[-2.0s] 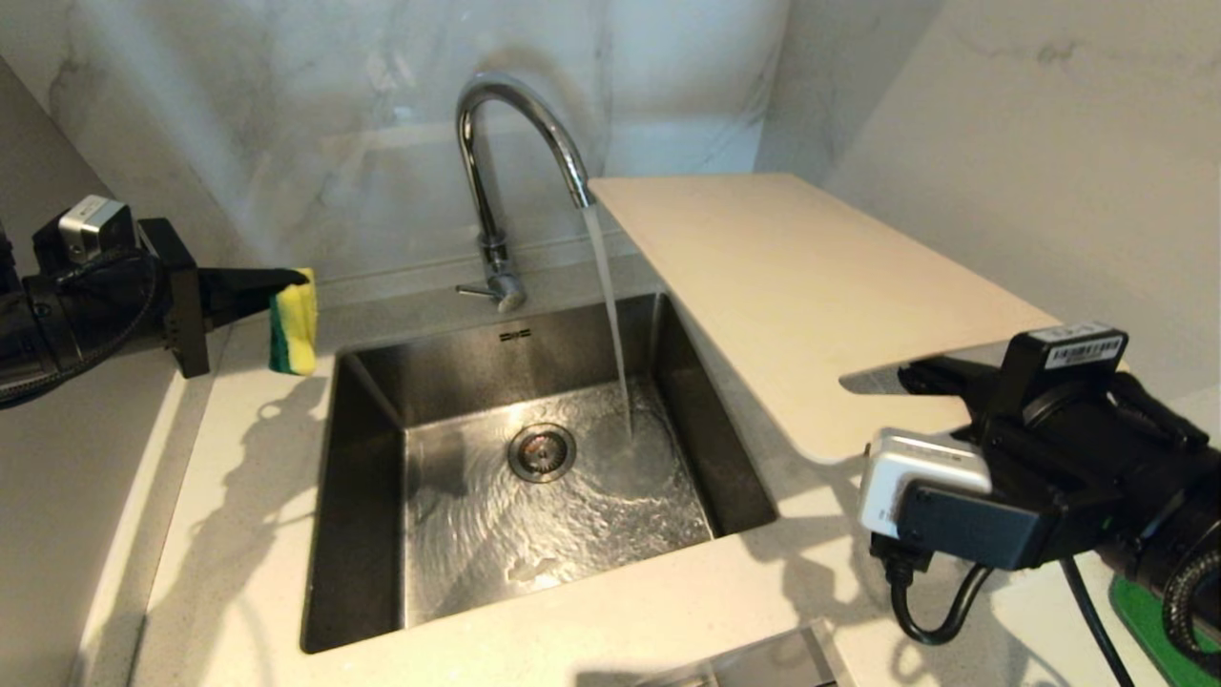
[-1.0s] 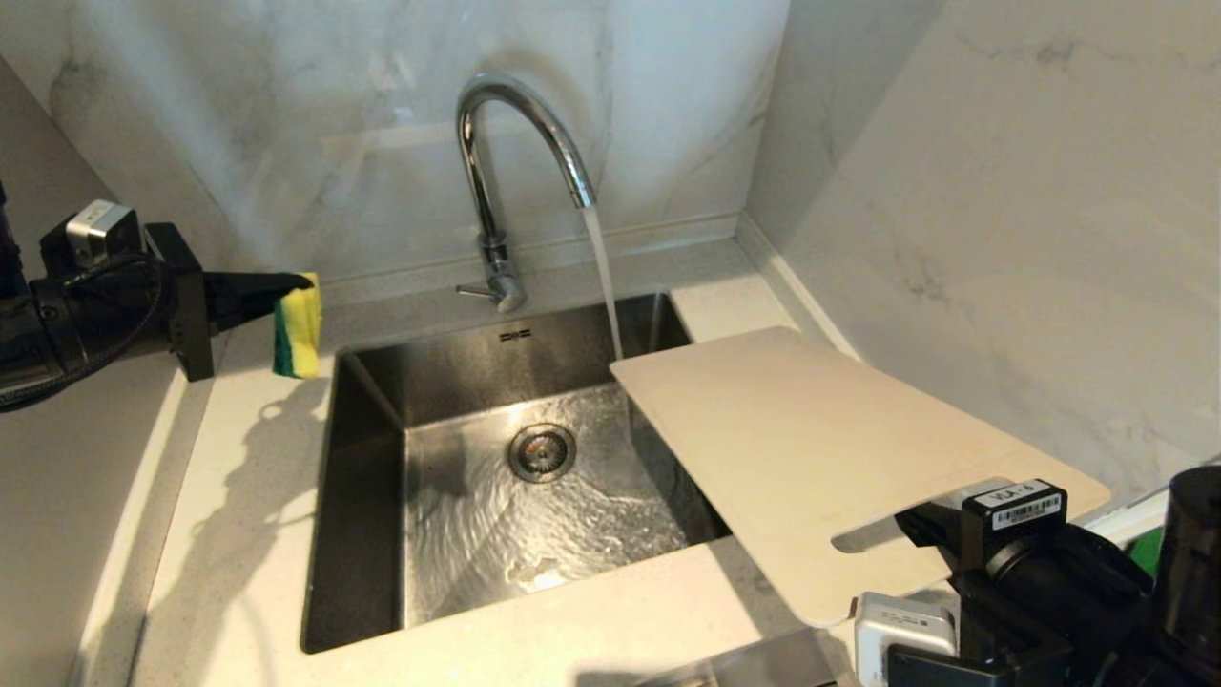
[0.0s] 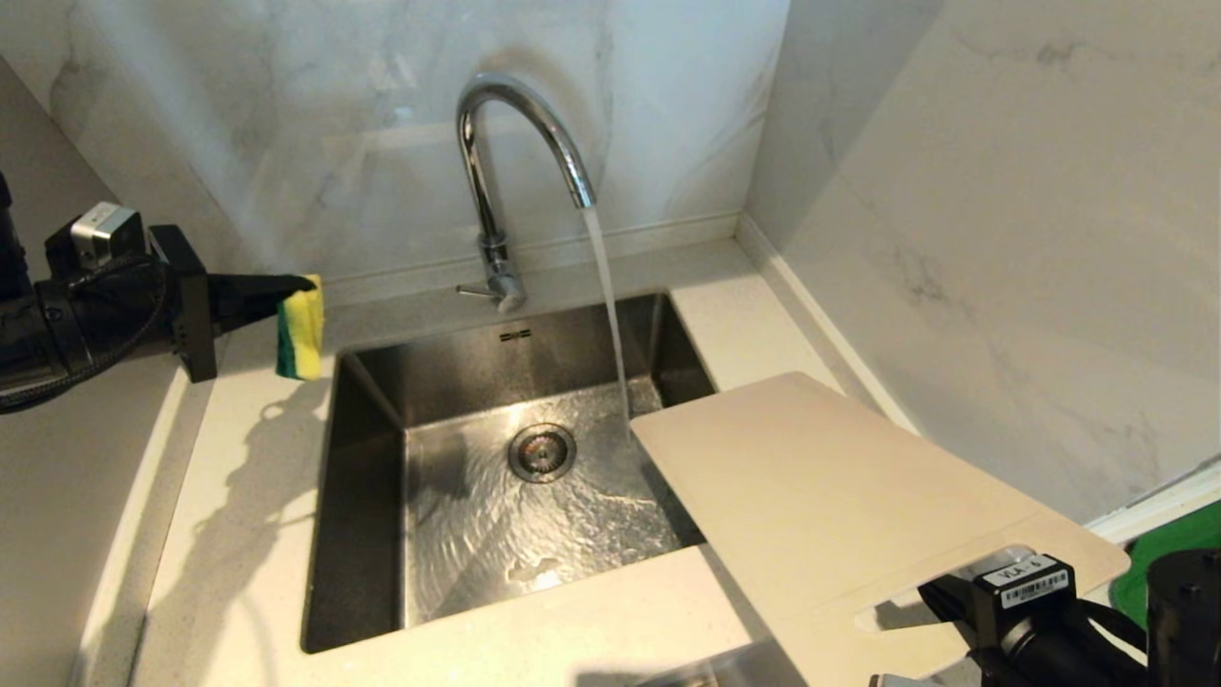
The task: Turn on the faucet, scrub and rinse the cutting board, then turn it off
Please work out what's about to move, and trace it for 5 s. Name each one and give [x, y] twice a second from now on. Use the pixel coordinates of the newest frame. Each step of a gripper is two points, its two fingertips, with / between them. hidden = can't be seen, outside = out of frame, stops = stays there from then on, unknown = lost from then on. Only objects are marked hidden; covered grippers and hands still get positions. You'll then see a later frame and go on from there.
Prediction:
beige cutting board: [836, 508] [824, 517] [812, 527] [800, 542] [794, 547] [785, 544] [776, 541] [775, 540] [773, 533] [771, 524] [771, 520]
yellow and green sponge: [300, 328] [300, 331] [301, 333] [306, 340] [311, 346] stops
robot's left gripper: [305, 298]/[305, 295] [298, 294]/[298, 292] [300, 299]/[301, 297] [309, 309]/[309, 307] [316, 318]/[316, 316] stops
robot's right gripper: [927, 588]/[925, 578] [910, 615]/[909, 603] [876, 647]/[874, 631] outside/[855, 684] outside outside outside outside outside outside/[800, 655] outside/[816, 632]

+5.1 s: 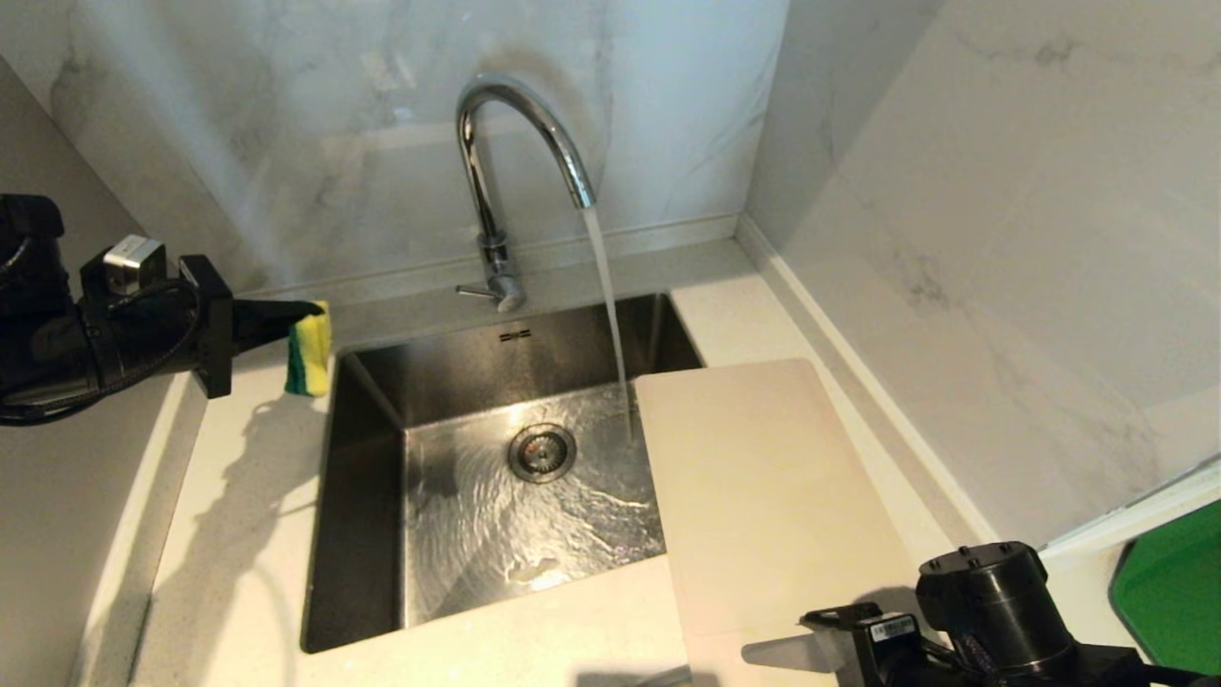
yellow and green sponge: [309, 349] [320, 359] [330, 369] [337, 374] [338, 374] [338, 374] [345, 381] [350, 386] [357, 390] [366, 397] [371, 403]
robot's left gripper: [313, 322]/[313, 319] [325, 329]/[325, 327] [336, 340]/[336, 337] [343, 345]/[343, 343] [342, 344]/[343, 342] [343, 344]/[343, 342] [351, 350]/[351, 348] [358, 355]/[359, 353] [364, 360]/[364, 358] [376, 368]/[377, 365] [380, 371]/[381, 369]
robot's right gripper: outside/[815, 628] [794, 655]/[788, 529] [739, 417]/[789, 302] [750, 177]/[816, 133] [867, 44]/[869, 43] [904, 55]/[906, 55] [1015, 118]/[1017, 117] [1165, 309]/[1167, 309] outside outside outside

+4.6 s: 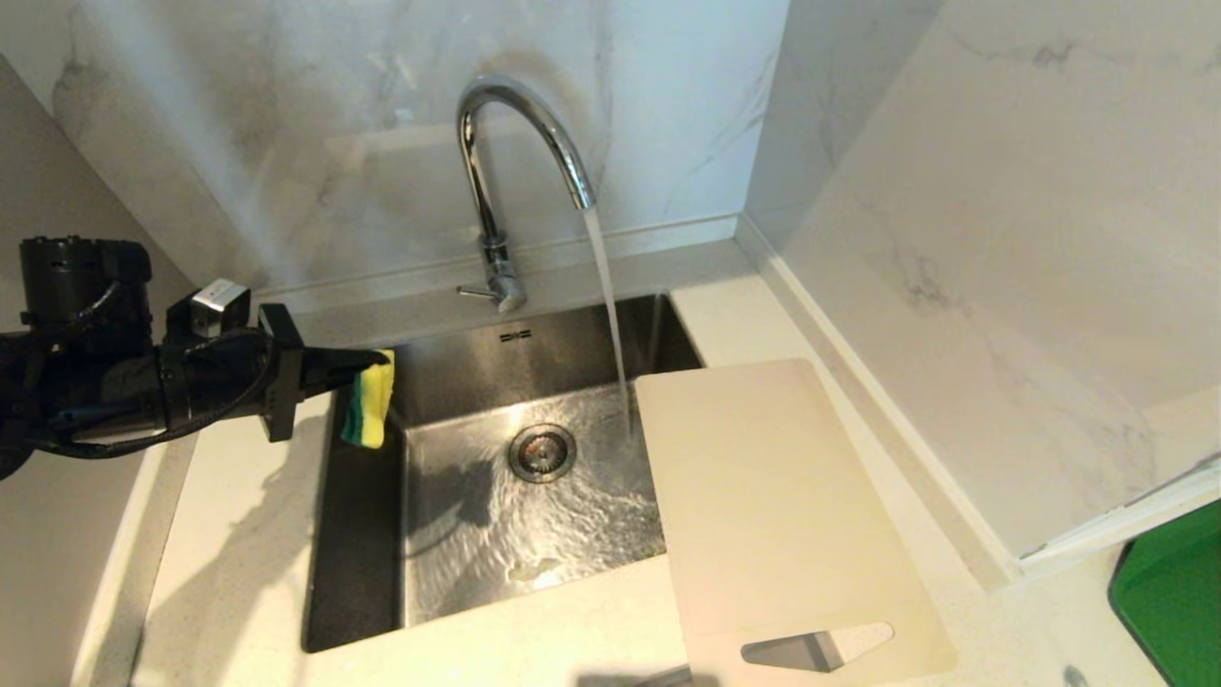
yellow and green sponge: [368, 399] [372, 404] [376, 411] stops
robot's left gripper: [378, 369]/[379, 367] [381, 372]/[381, 370] [388, 384]/[389, 382] [394, 392]/[395, 390] [391, 387]/[392, 385] stops

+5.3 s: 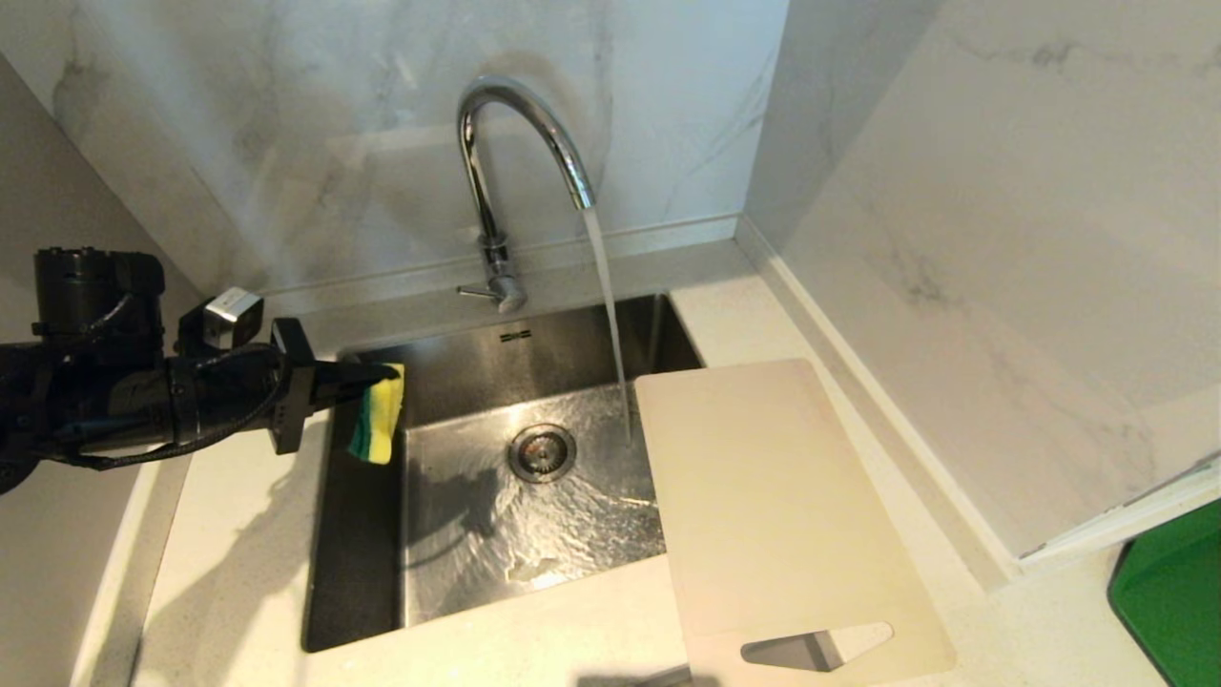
yellow and green sponge: [376, 414] [377, 417] [370, 429] [314, 472] [218, 538] [189, 573] [197, 580] [219, 580] [225, 580] stops
robot's left gripper: [388, 383]/[389, 381] [390, 388]/[390, 385] [391, 391]/[392, 389] [338, 438]/[339, 436] [245, 508]/[247, 507] [215, 545]/[218, 544] [235, 542]/[238, 541] [253, 546]/[255, 545] [255, 549]/[257, 548] [233, 556]/[274, 536] [219, 498]/[278, 463]

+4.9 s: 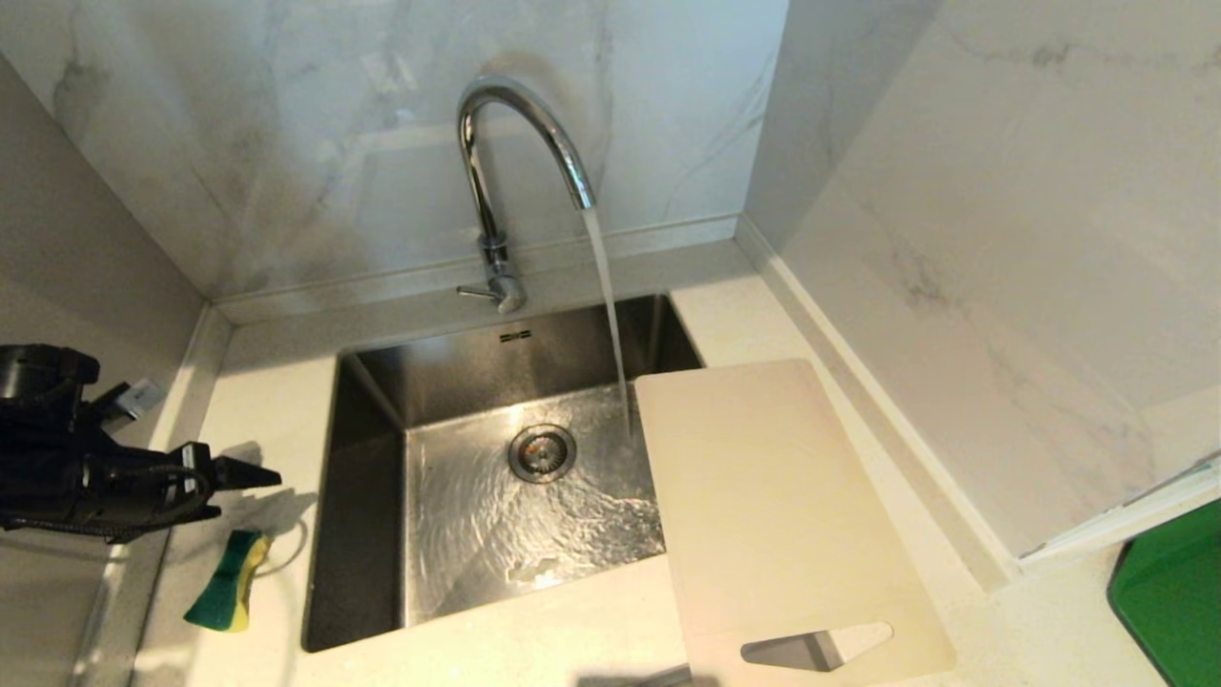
robot's left gripper: [215, 514]/[274, 481] [295, 402]/[340, 350] [389, 279]/[401, 249] [463, 236]/[463, 235] [490, 232]/[490, 231] [501, 250]/[502, 249] [504, 257]/[505, 257] [505, 278]/[506, 277] [511, 298]/[512, 297] [504, 291]/[505, 290] [492, 288]/[493, 287]

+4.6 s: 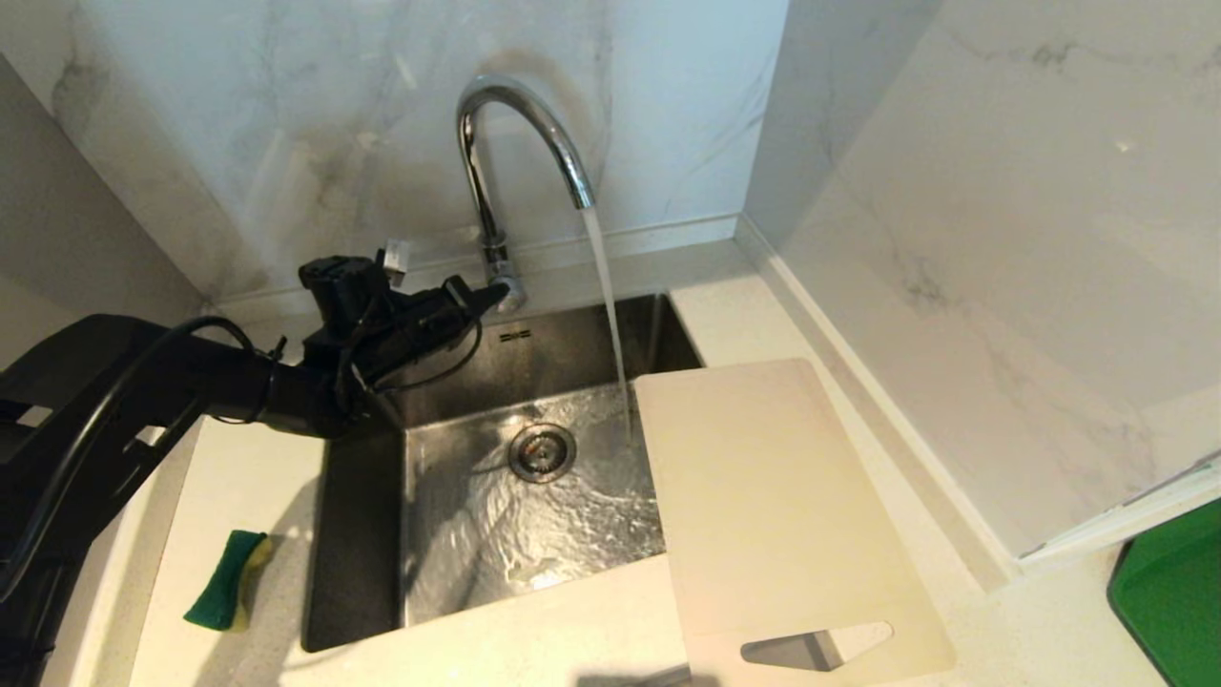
robot's left gripper: [502, 291]/[503, 290] [491, 288]/[492, 287] [478, 284]/[479, 283] [471, 277]/[472, 277] [469, 277]/[470, 276] [495, 269]/[495, 268] [466, 206]/[467, 205] [332, 151]/[333, 150] [156, 73]/[158, 72] outside outside

